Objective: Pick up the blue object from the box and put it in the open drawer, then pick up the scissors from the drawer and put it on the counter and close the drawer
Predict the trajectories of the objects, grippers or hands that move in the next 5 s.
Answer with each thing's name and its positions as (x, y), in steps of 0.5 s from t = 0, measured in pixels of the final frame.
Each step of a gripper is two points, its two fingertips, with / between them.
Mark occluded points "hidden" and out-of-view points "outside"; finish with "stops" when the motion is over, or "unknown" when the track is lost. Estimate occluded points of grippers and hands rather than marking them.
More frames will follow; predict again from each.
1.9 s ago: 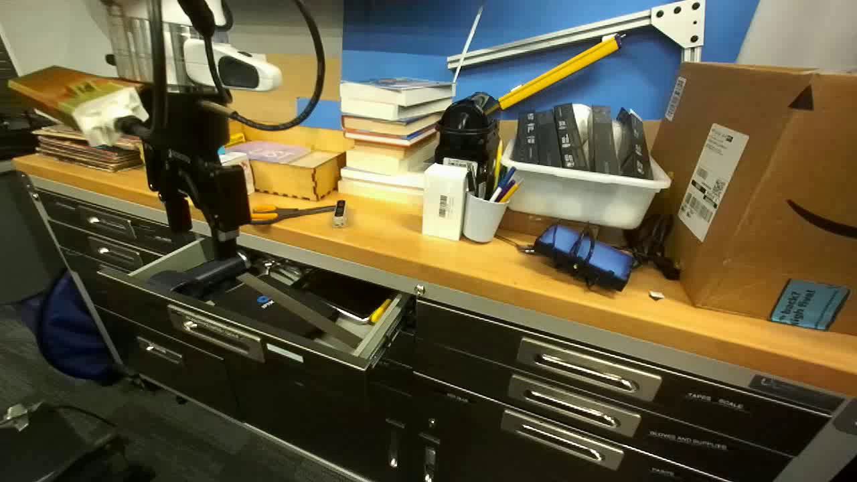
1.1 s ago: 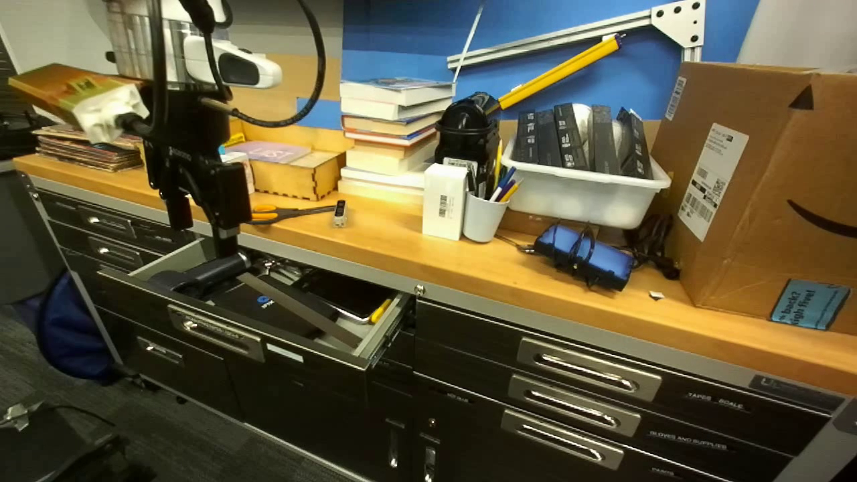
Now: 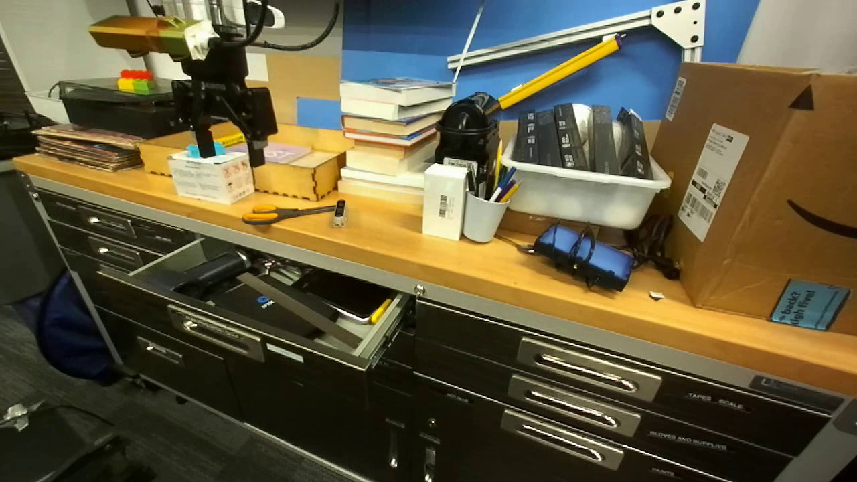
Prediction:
blue toy brick: (205, 151) (205, 151) (205, 151) (205, 151) (202, 150) (201, 152) (206, 161) (216, 190) (225, 253) (236, 268) (268, 282)
orange-handled scissors: (284, 213) (284, 213) (284, 213) (284, 213) (284, 213) (284, 213) (284, 213) (279, 213) (246, 248) (216, 280) (214, 281)
gripper: (258, 166)/(212, 159) (256, 153)/(211, 149) (225, 149)/(184, 143) (212, 152)/(176, 145) (219, 153)/(197, 151) (218, 156)/(206, 156) (208, 159)/(193, 159) (244, 195)/(231, 193) (242, 258)/(232, 254) (249, 274)/(240, 267) (283, 287)/(276, 280)

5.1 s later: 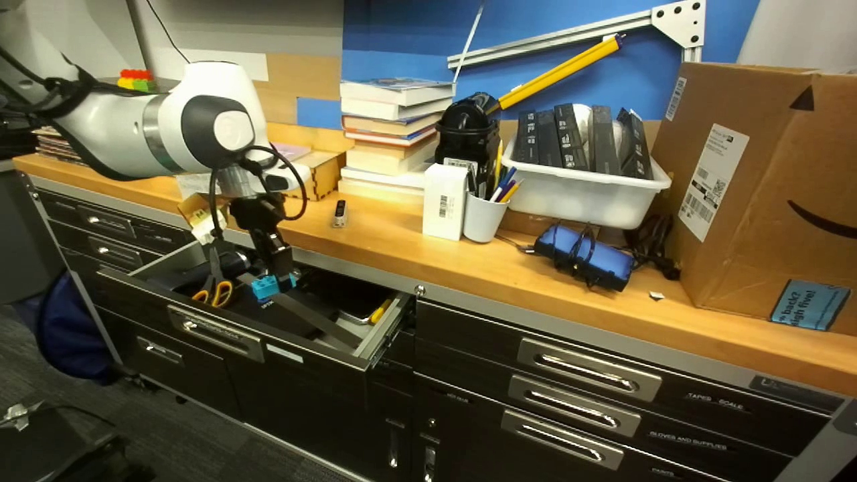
blue toy brick: (272, 284) (291, 304) (295, 308) (295, 308) (295, 308) (295, 308) (299, 310) stops
orange-handled scissors: (214, 281) (214, 281) (214, 281) (214, 281) (215, 281) (217, 282) (216, 280) (214, 267) (220, 236) (245, 200) (288, 195)
gripper: (286, 289)/(279, 282) (291, 287)/(272, 272) (239, 260)/(205, 250) (219, 270)/(171, 267) (248, 285)/(200, 288) (238, 288)/(208, 290) (220, 290)/(211, 291) (223, 271)/(216, 271) (221, 236)/(213, 235) (252, 195)/(245, 194) (296, 189)/(290, 188)

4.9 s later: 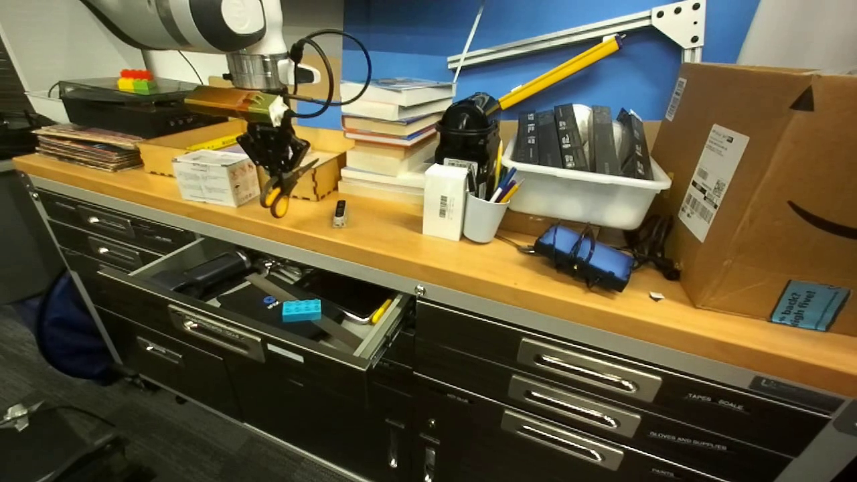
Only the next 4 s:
blue toy brick: (301, 311) (301, 311) (301, 311) (301, 311) (303, 310) (305, 308) (317, 297) hidden hidden
orange-handled scissors: (283, 190) (304, 207) (313, 216) stops
black drawer with metal handle: (258, 312) (258, 312) (258, 312) (258, 312) (260, 311) (263, 308) (276, 300) (304, 283) (313, 277)
gripper: (285, 189)/(280, 188) (314, 192)/(308, 191) (312, 183)/(288, 181) (275, 180)/(237, 174) (234, 273)/(192, 258) (223, 341)/(186, 325) (248, 329)/(218, 318) (286, 291)/(263, 289) (300, 281)/(284, 280)

